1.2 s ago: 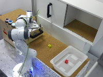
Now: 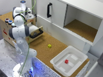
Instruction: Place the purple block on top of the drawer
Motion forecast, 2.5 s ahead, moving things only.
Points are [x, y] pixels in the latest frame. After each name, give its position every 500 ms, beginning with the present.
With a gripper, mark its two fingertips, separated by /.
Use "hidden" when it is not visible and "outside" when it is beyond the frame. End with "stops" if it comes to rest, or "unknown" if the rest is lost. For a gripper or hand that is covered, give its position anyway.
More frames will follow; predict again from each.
gripper: [27, 18]/[25, 19] [25, 17]/[22, 17] [26, 16]/[21, 17] [26, 16]/[21, 17] [24, 15]/[19, 17] [19, 13]/[14, 15]

